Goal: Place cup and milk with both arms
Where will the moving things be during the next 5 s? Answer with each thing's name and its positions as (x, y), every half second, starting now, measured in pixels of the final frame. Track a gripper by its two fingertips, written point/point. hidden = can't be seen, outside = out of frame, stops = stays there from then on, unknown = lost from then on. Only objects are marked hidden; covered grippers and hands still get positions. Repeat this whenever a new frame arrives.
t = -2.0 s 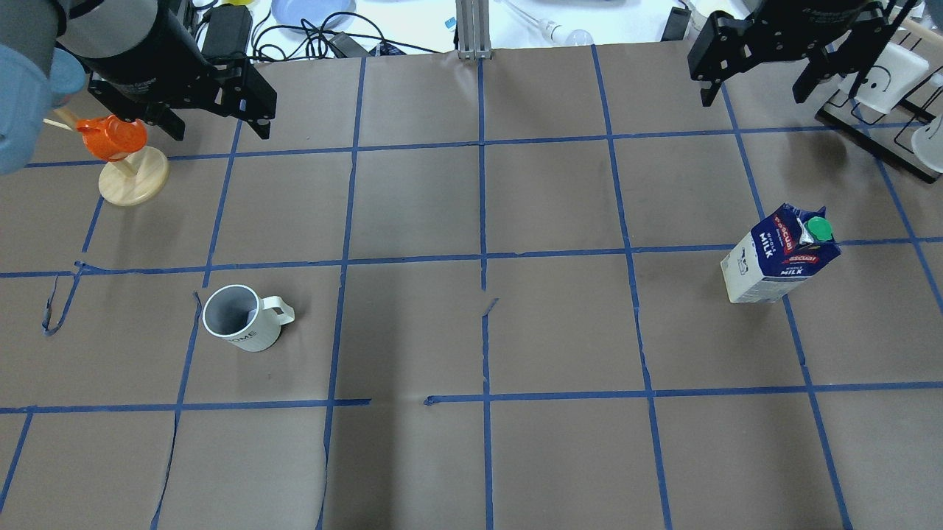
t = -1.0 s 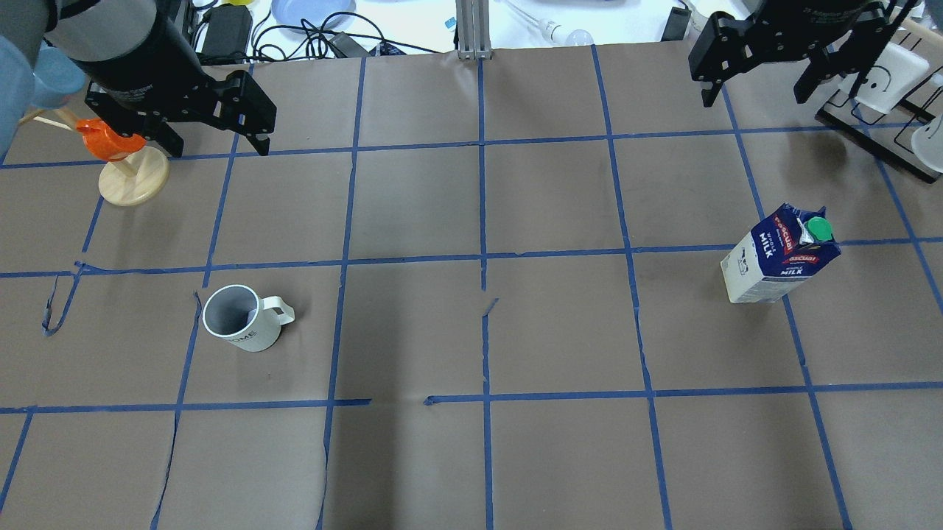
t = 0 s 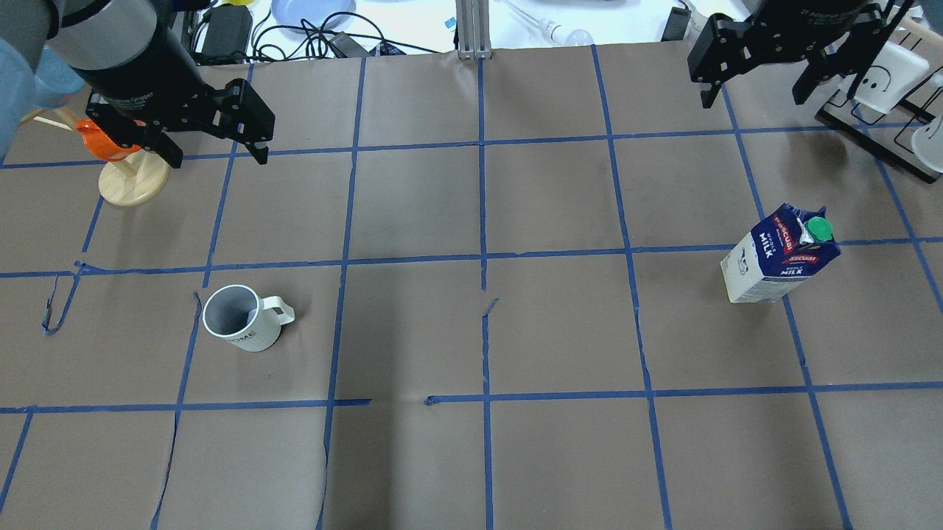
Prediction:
white mug: (246, 318) (246, 318) (246, 318) (246, 318) (246, 318) (246, 318) (251, 310) (337, 296) (433, 281) (470, 297) (479, 308)
robot's left gripper: (183, 161)/(262, 157) (172, 168)/(249, 167) (127, 249)/(188, 248) (146, 302)/(202, 294) (183, 308)/(236, 299) (195, 315)/(240, 308) (223, 315)/(226, 315) (283, 284)/(286, 283) (404, 277)/(407, 276) (447, 312)/(450, 311) (455, 319)/(459, 318)
robot's right gripper: (709, 100)/(794, 97) (708, 101)/(793, 98) (708, 101)/(793, 99) (708, 103)/(793, 100) (714, 127)/(796, 126) (704, 124)/(784, 126) (700, 123)/(778, 121) (711, 126)/(792, 119) (711, 126)/(792, 120) (712, 118)/(794, 114) (747, 123)/(827, 116)

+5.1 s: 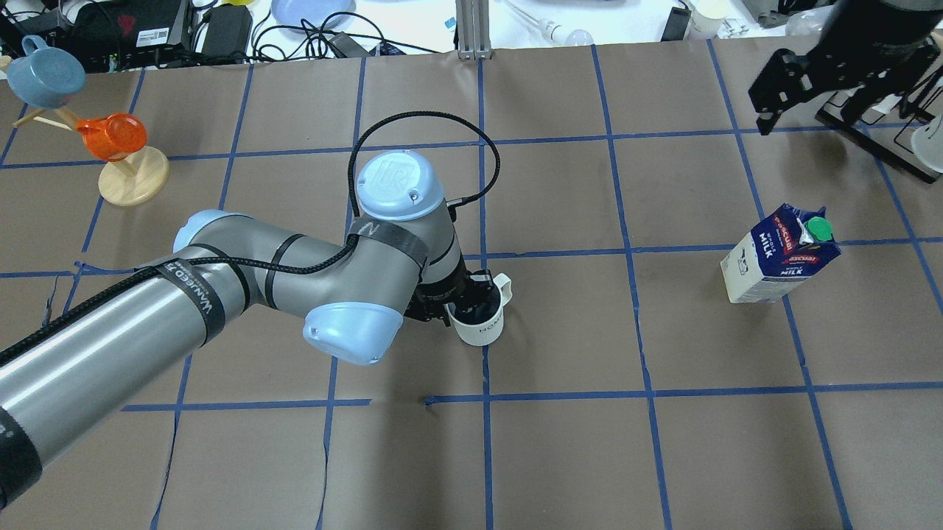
blue and white milk carton: (778, 256) (778, 256) (778, 256) (776, 254) (774, 252) (765, 245) (710, 242) (622, 267) (564, 292) (547, 303) (548, 307)
robot's left gripper: (454, 318)/(462, 316) (402, 276)/(455, 260) (271, 213)/(336, 209) (189, 153)/(266, 152) (166, 129)/(245, 126) (170, 131)/(249, 127) (166, 134)/(246, 129) stops
robot's right gripper: (768, 129)/(847, 121) (812, 167)/(885, 158) (779, 211)/(842, 199) (767, 228)/(825, 215) (774, 234)/(807, 227) (777, 222)/(806, 216) (713, 216)/(743, 212) (609, 240)/(641, 241) (546, 269)/(577, 273) (536, 279)/(567, 281) (535, 285)/(569, 285)

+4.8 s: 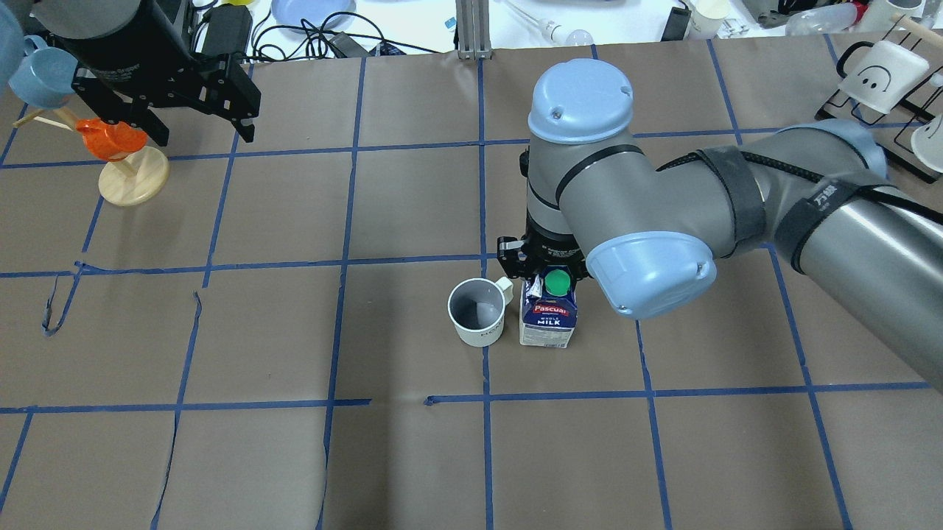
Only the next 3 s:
robot's right gripper: (535, 283)/(569, 284) (534, 286)/(572, 284) (522, 268)/(589, 262) (528, 208)/(605, 202) (632, 145)/(715, 142) (694, 118)/(781, 119) (693, 107)/(781, 108)

